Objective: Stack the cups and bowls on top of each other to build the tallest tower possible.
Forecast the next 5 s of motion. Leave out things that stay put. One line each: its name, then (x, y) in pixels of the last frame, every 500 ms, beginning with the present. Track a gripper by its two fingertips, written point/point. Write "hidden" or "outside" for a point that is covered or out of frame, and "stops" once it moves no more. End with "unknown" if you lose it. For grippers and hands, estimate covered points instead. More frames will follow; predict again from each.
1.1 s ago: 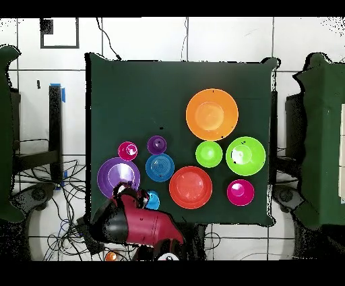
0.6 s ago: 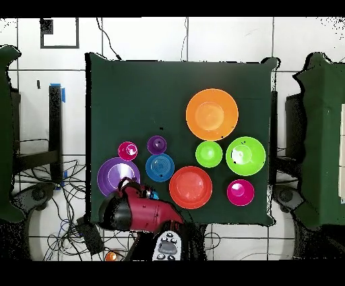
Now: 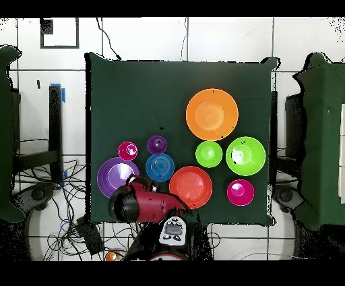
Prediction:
gripper: (144, 175)/(153, 179) (150, 171)/(159, 176) (155, 163)/(164, 168) (164, 152)/(173, 157) (172, 145)/(180, 150) (168, 150)/(176, 155) (167, 150)/(176, 155) (167, 153)/(176, 157) (164, 155)/(174, 159) (159, 155)/(169, 159) (159, 148)/(169, 153)

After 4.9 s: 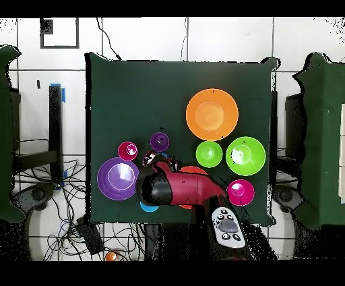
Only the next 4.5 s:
gripper: (159, 150)/(169, 154) (159, 148)/(169, 152) (163, 144)/(173, 149) (166, 139)/(176, 143) (167, 138)/(176, 142) (165, 146)/(174, 149) (165, 150)/(174, 153) (167, 147)/(167, 147) (169, 147)/(169, 147) (175, 151)/(175, 151)

